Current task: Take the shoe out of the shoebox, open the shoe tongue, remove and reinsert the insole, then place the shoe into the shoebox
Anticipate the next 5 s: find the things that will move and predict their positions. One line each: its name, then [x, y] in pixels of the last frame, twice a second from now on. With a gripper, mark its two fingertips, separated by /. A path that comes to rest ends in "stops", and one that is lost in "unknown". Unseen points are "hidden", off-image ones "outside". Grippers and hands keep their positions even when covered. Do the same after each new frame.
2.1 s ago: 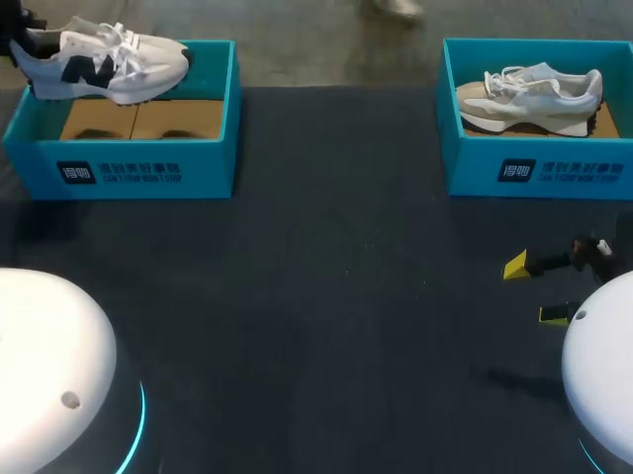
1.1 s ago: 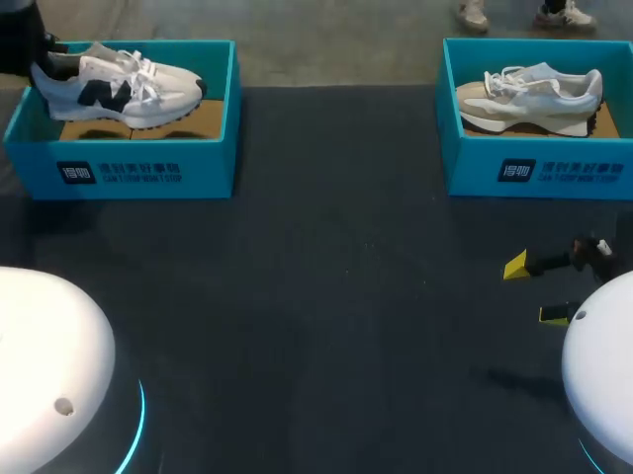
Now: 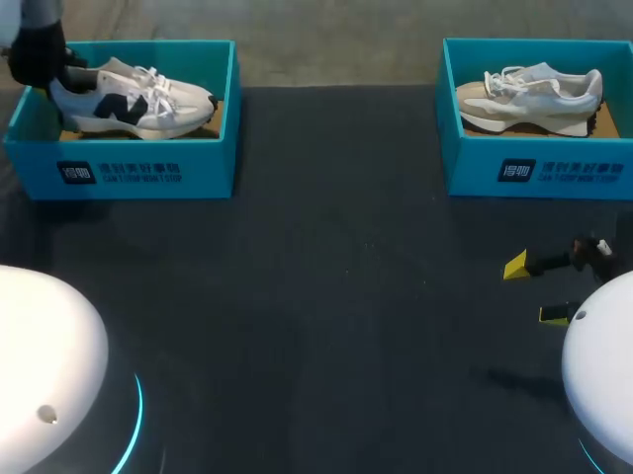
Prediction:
white sneaker with black logo: [133, 102] [136, 109] [121, 99] [122, 112] [129, 120] [134, 126] [137, 134] [140, 140] stops
robot's left gripper: [58, 96]/[49, 95] [60, 103]/[52, 102] [44, 94]/[35, 93] [45, 108]/[36, 107] [52, 118]/[43, 116] [54, 124]/[45, 123] [61, 132]/[53, 131] [64, 140]/[56, 139] [65, 146]/[57, 145] [69, 146]/[50, 143] [78, 122]/[33, 120]

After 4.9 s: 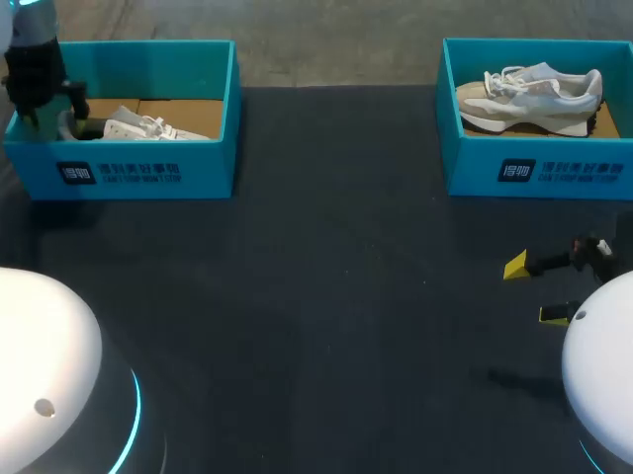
robot's left gripper: [77, 128]/[38, 125] [71, 105]/[24, 106] [61, 93]/[13, 94] [54, 89]/[5, 91] stops
robot's right gripper: [507, 276]/[538, 313] [507, 276]/[538, 313] [507, 276]/[538, 313] [507, 276]/[538, 313] [507, 276]/[538, 313] [508, 271]/[541, 306] [519, 224]/[570, 248] [545, 167]/[606, 179] [539, 123]/[599, 126] [539, 97]/[595, 94] [546, 79]/[598, 74]

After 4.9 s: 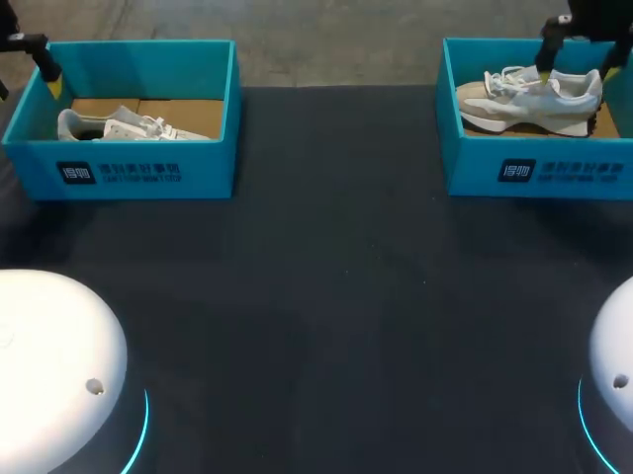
robot's right gripper: [545, 81]/[598, 77] [550, 73]/[599, 68] [553, 65]/[600, 58] [562, 71]/[607, 64] [574, 76]/[611, 71] [581, 79]/[607, 76] [584, 86]/[607, 83] [584, 95]/[606, 92] [574, 101]/[606, 98] [575, 103]/[605, 101] [577, 105]/[606, 103]

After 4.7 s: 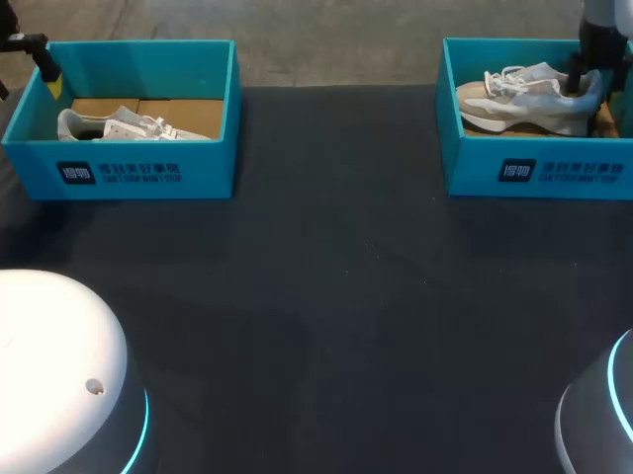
white and beige sneaker: [532, 101] [532, 101] [531, 100] [528, 97] [530, 87] [532, 77] [531, 78] [531, 85] [538, 89] [548, 87] [556, 78]
robot's right gripper: [576, 102]/[606, 100] [576, 107]/[604, 106] [582, 110]/[598, 109] [587, 106]/[596, 106] [591, 87]/[600, 86] [601, 71]/[610, 71] [599, 80]/[608, 79] [597, 91]/[605, 90] [607, 92]/[615, 91] [617, 89]/[625, 89] [626, 80]/outside

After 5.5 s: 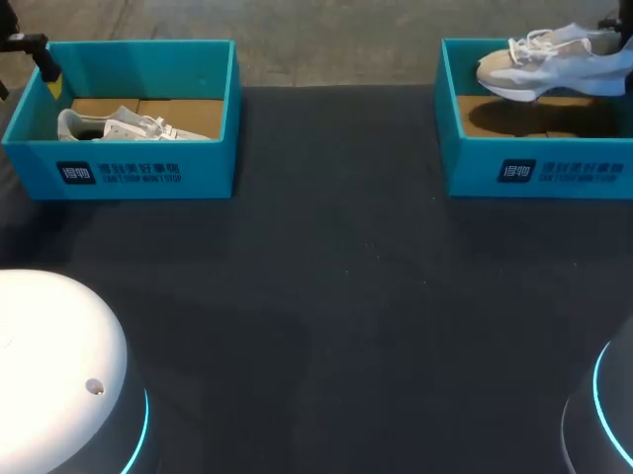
white and beige sneaker: [559, 65] [555, 49] [545, 33] [532, 28] [503, 45] [455, 84] [414, 134] [391, 181] [371, 218] [355, 247] [336, 271]
robot's right gripper: [631, 64]/outside outside [630, 29]/outside [627, 24]/outside [600, 44]/[611, 43] [551, 96]/[562, 96] [513, 138]/[524, 138] [493, 187]/[504, 187] [470, 219]/[480, 218] [452, 248]/[463, 247] [429, 267]/[438, 267]

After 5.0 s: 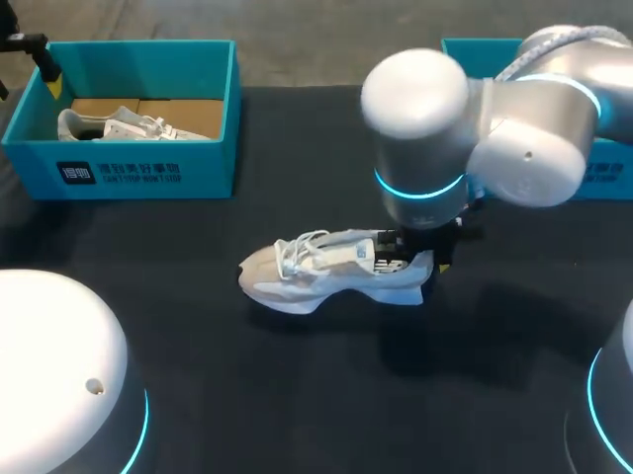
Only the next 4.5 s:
white and beige sneaker: [336, 271] [334, 281] [334, 289] stops
robot's right gripper: [429, 267]/[438, 267] [422, 277]/[431, 277] [422, 287]/[431, 286] [418, 291]/[432, 291] [396, 285]/[448, 284] [389, 268]/[444, 263] [395, 261]/[448, 245] [403, 262]/[444, 235] [415, 265]/[447, 236] [419, 254]/[449, 218]

